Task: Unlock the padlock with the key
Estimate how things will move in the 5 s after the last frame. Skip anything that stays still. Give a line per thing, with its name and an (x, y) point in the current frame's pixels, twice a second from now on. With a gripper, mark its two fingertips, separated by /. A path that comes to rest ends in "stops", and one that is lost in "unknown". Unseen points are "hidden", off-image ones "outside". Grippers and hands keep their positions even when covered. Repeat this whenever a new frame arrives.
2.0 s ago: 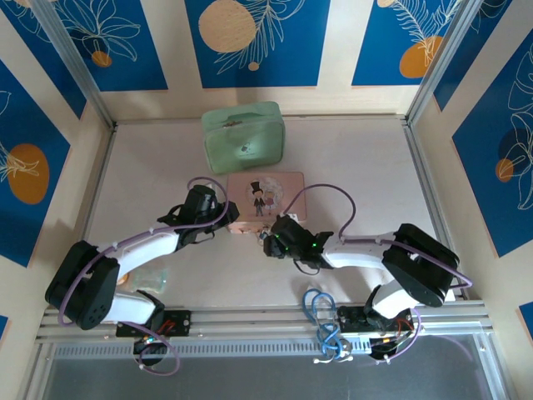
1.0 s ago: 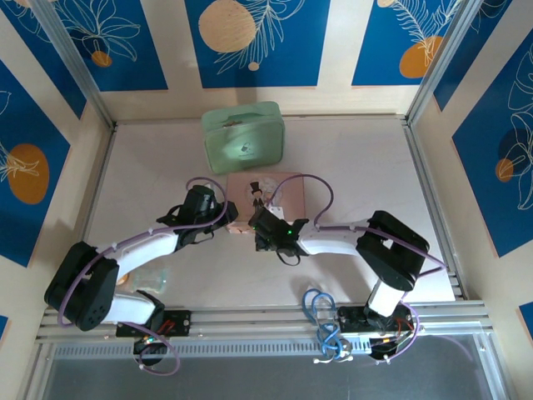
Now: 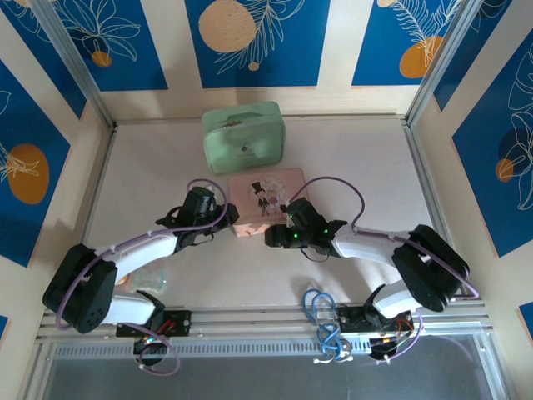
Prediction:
small blue padlock: hidden hidden hidden hidden hidden (275, 231) (272, 233) (267, 233) hidden hidden (266, 239)
small silver key: hidden hidden hidden hidden hidden (277, 239) (272, 240) (264, 239) hidden hidden (268, 244)
robot's right gripper: (267, 237)/(279, 237) (276, 242)/(283, 242) (267, 242)/(277, 242) (275, 240)/(277, 240) (275, 246)/(293, 243) (284, 231)/(289, 231) (274, 234)/(275, 234) (262, 232)/(264, 232) (264, 232)/(282, 232) (264, 231)/(279, 231) (265, 229)/(274, 229)

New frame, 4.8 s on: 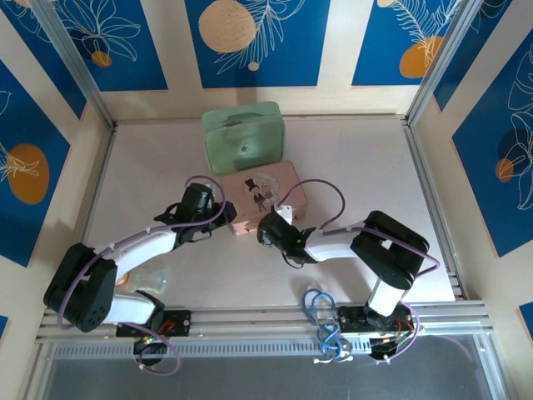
pink tin box: (264, 197) (263, 195) (263, 196) (270, 196) (273, 198) (276, 200) (276, 200) (276, 200) (273, 198) stops
small blue padlock: (266, 238) (266, 239) hidden hidden hidden hidden (281, 233) (281, 233) (272, 230) (269, 229) hidden
robot's left gripper: (219, 207)/(230, 204) (219, 207)/(229, 204) (218, 206)/(228, 204) (221, 206)/(231, 203) (219, 208)/(228, 206) (212, 212)/(222, 209) (214, 214)/(224, 211) (228, 216)/(238, 214) (232, 212)/(242, 210) stops
robot's right gripper: (263, 229)/(276, 229) (266, 230)/(270, 230) (269, 231)/(271, 231) (273, 234)/(275, 234) (278, 231)/(280, 231) (271, 239)/(285, 243) (294, 227)/(297, 227) (287, 231)/(290, 232) (272, 229)/(277, 229) (268, 233)/(281, 234) (262, 228)/(277, 229)

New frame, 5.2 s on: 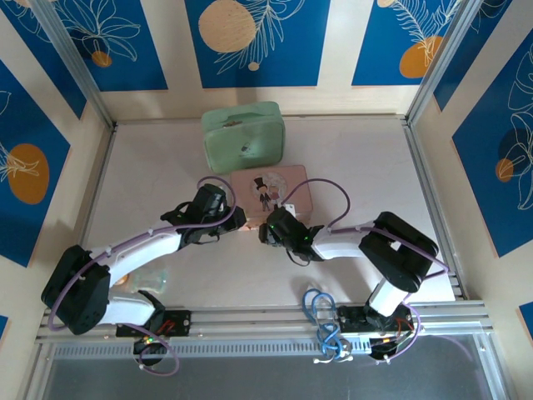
robot's left gripper: (230, 212)/(241, 210) (229, 212)/(240, 210) (227, 212)/(238, 210) (224, 211)/(240, 209) (226, 210)/(242, 207) (228, 208)/(243, 206) (226, 209)/(241, 206) (217, 207)/(232, 204) (205, 222)/(222, 220) (194, 219)/(212, 216) (204, 218)/(220, 216)
robot's right gripper: (264, 229)/(277, 230) (267, 225)/(274, 226) (270, 229)/(276, 230) (277, 230)/(281, 232) (277, 234)/(281, 236) (289, 225)/(290, 226) (279, 234)/(290, 236) (272, 232)/(283, 232) (280, 231)/(296, 231) (288, 217)/(300, 218) (289, 228)/(292, 228)

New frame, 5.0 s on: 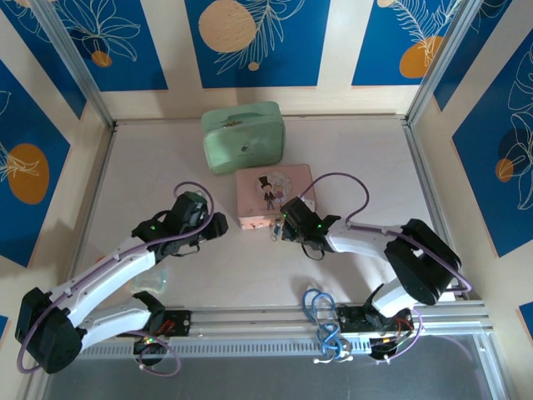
pink tin box: (276, 196) (276, 196) (276, 196) (276, 196) (276, 196) (275, 194) (285, 196) (288, 198) stops
robot's left gripper: (204, 218)/(220, 216) (209, 221)/(224, 219) (210, 222)/(225, 220) (210, 225)/(225, 223) (208, 225)/(223, 223) (208, 225)/(223, 223) (207, 226)/(221, 224) (215, 215)/(233, 213) (226, 205)/(244, 203) stops
robot's right gripper: (289, 228)/(291, 228) (278, 231)/(280, 231) (268, 230)/(281, 230) (265, 231)/(282, 231) (265, 227)/(277, 227) (268, 226)/(276, 226) (281, 228)/(287, 229) (272, 237)/(278, 238) (278, 242)/(284, 243) (289, 232)/(294, 235) (304, 232)/(309, 235)

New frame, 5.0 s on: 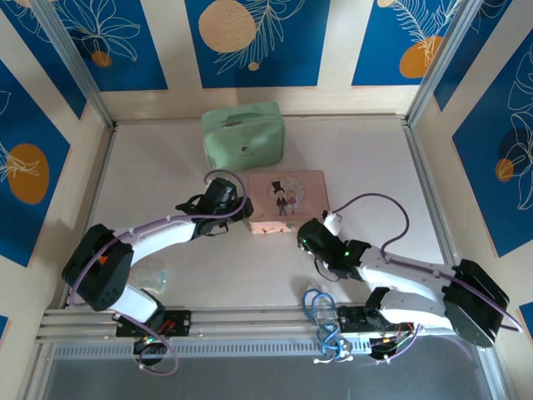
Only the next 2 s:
robot's left gripper: (229, 203)/(245, 200) (218, 207)/(238, 205) (194, 189)/(221, 188) (141, 184)/(177, 179) (135, 203)/(164, 201)
robot's right gripper: (304, 232)/(309, 235) (309, 252)/(315, 254) (277, 271)/(295, 273) (313, 208)/(340, 217) (360, 198)/(386, 206)

